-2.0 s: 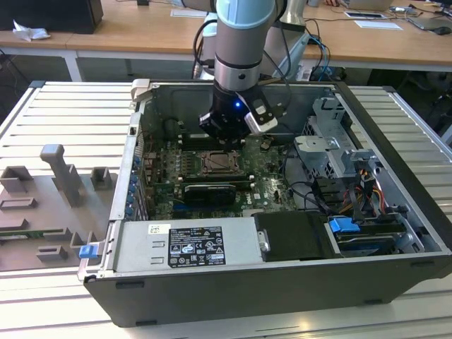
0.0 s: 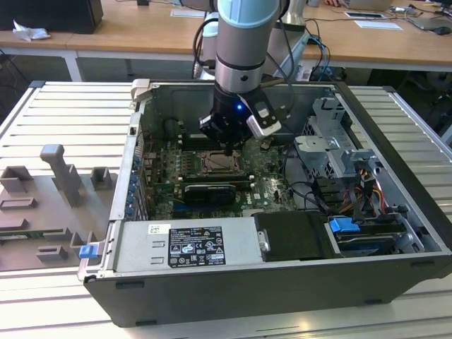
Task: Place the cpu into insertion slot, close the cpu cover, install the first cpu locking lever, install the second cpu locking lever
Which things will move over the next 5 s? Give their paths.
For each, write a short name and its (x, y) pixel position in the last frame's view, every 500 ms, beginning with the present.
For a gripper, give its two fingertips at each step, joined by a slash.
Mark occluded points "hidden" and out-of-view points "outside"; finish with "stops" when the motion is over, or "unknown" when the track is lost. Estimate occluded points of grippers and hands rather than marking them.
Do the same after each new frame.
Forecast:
gripper: (231, 164)/(230, 164) (231, 165)/(231, 166) (231, 163)/(231, 163) (232, 165)/(231, 165) (232, 169)/(232, 169) (233, 173)/(233, 173) (234, 175)/(233, 175) (232, 175)/(231, 175) (227, 175)/(227, 175) (222, 177)/(222, 177) (222, 177)/(222, 177)

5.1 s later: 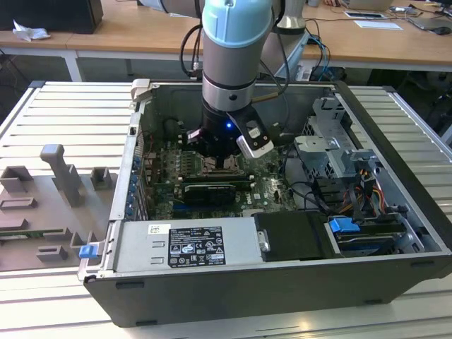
gripper: (222, 177)/(222, 177) (222, 178)/(221, 178) (217, 180)/(216, 180) (215, 184)/(214, 184) (212, 185)/(211, 185) (208, 185)/(207, 185) (204, 186)/(204, 186) (203, 186)/(203, 186) stops

